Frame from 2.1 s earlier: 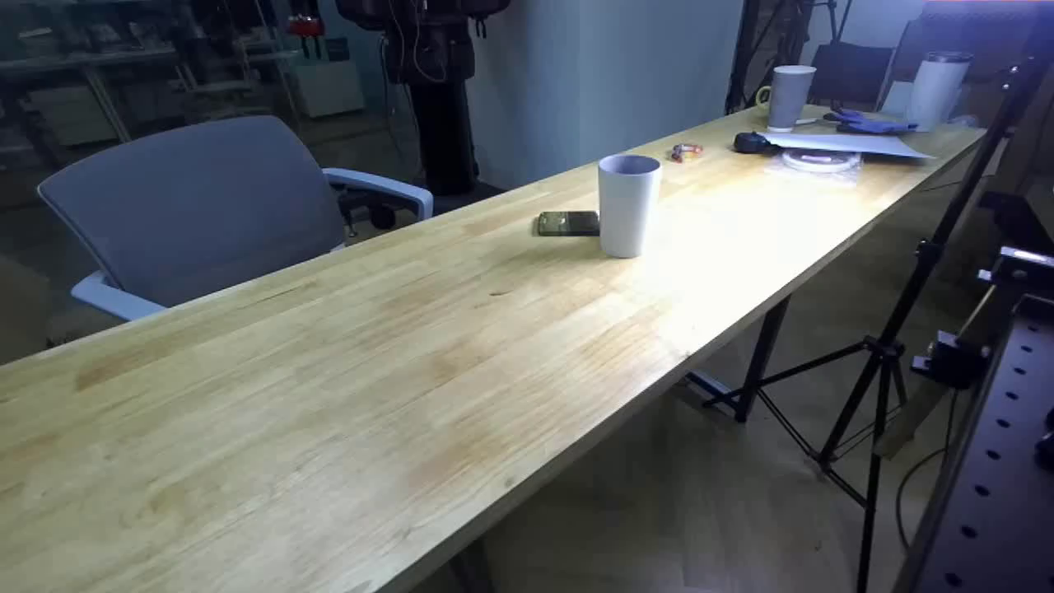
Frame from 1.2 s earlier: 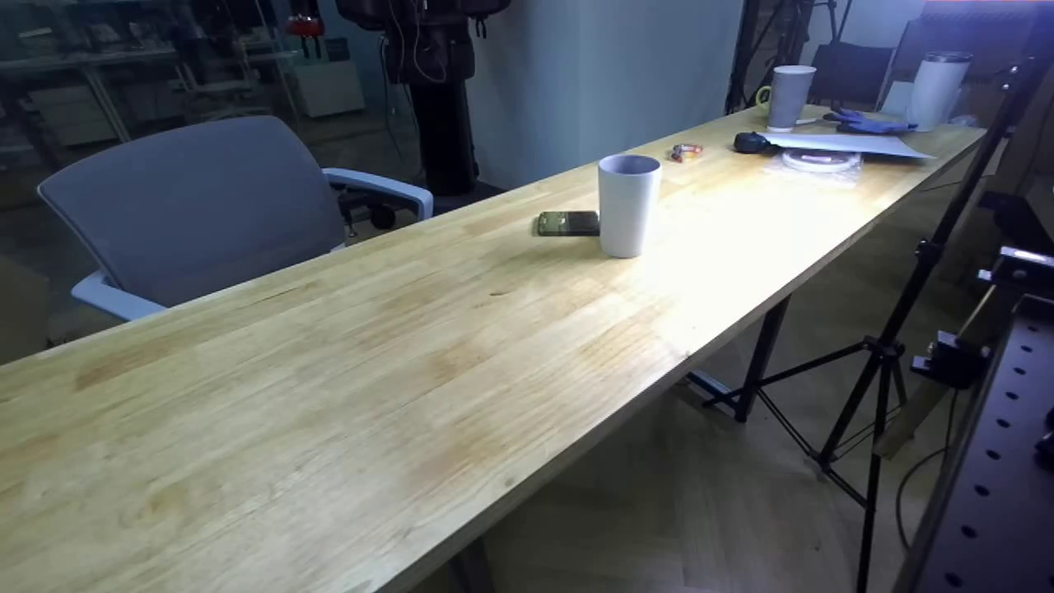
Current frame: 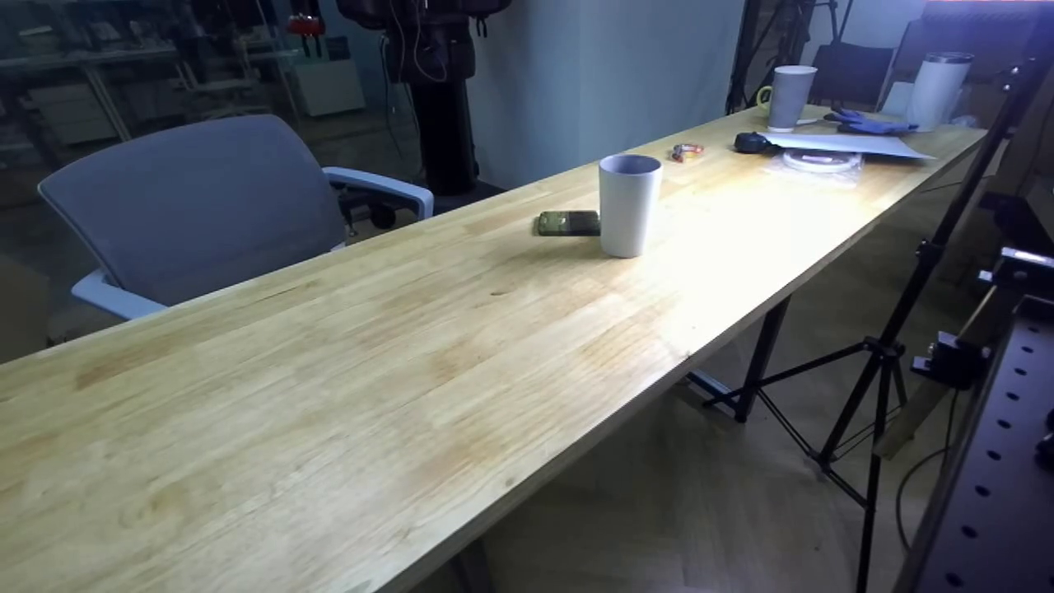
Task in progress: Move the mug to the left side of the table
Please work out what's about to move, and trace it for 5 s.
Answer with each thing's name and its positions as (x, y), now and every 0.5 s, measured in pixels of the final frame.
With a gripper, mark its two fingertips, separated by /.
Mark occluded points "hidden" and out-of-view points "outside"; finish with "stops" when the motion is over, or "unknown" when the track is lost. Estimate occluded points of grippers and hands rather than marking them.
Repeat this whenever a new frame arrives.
gripper: outside outside outside outside outside outside (625, 47)/(559, 50) (631, 96)/(566, 102) (632, 126)/(568, 133) (623, 143)/(559, 150) (620, 153)/(558, 160)

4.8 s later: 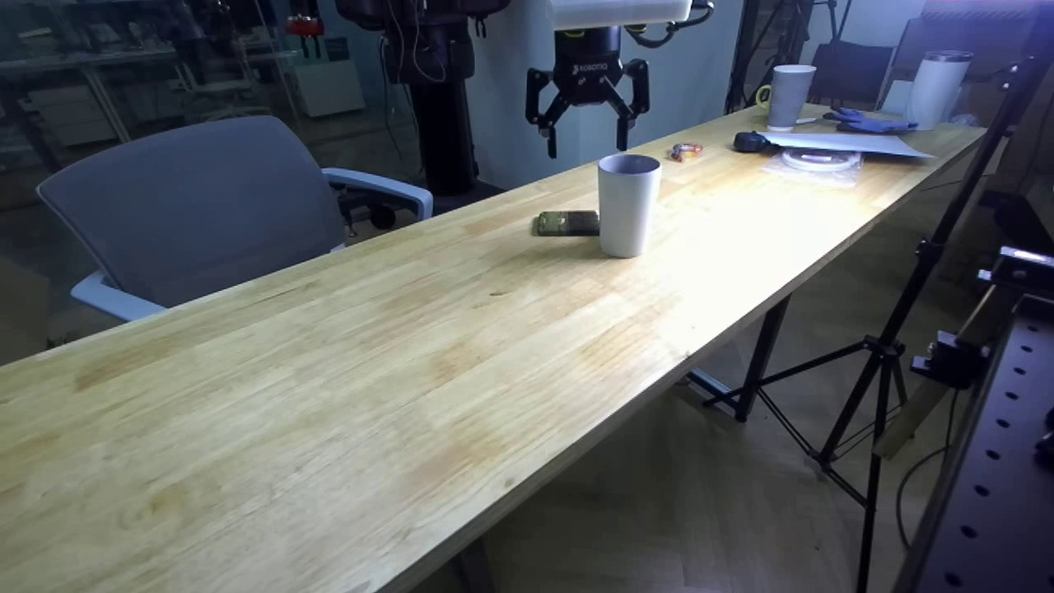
white mug: (627, 206) (627, 206) (627, 206) (627, 206) (627, 206) (627, 206) (647, 202) (667, 195) (651, 161) (586, 121) (545, 115)
gripper: (620, 149)/(557, 157) (624, 156)/(561, 164) (632, 165)/(569, 173) (640, 171)/(578, 179) (643, 178)/(583, 186) (637, 187)/(591, 194) (632, 186)/(618, 188) (646, 181)/(640, 182) (626, 145)/(620, 145) (560, 102)/(554, 103) (518, 97)/(512, 97)

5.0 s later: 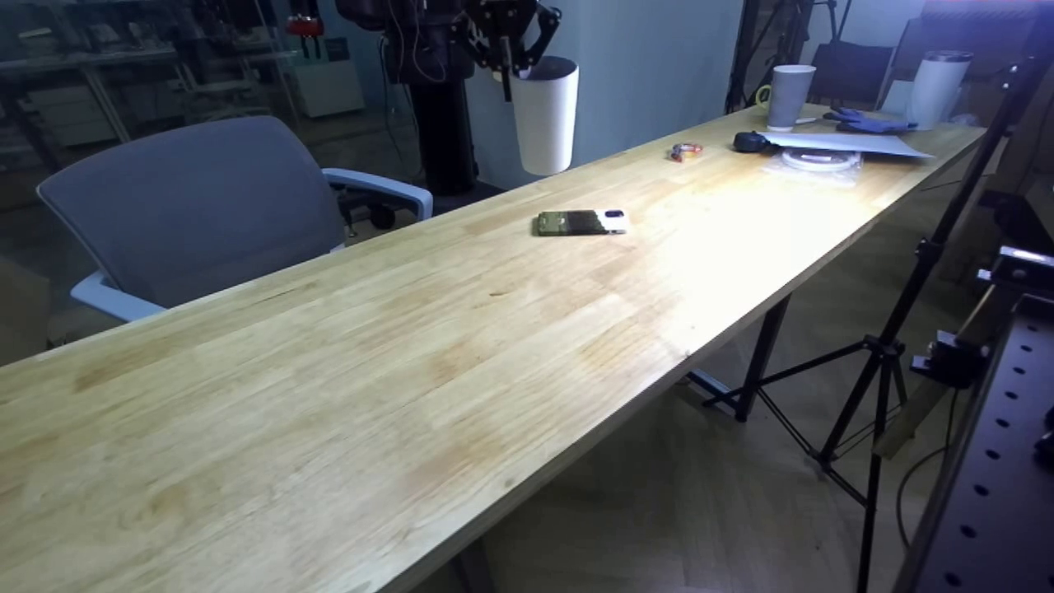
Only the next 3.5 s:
white mug: (545, 115) (515, 131) (455, 170) (420, 225) (402, 264) (407, 273) stops
gripper: (518, 97)/(512, 97) (491, 113)/(486, 113) (432, 148)/(427, 146) (395, 191)/(391, 189) (389, 245)/(386, 242) (398, 247)/(389, 240) (401, 232)/(369, 217) (374, 139)/(320, 125)

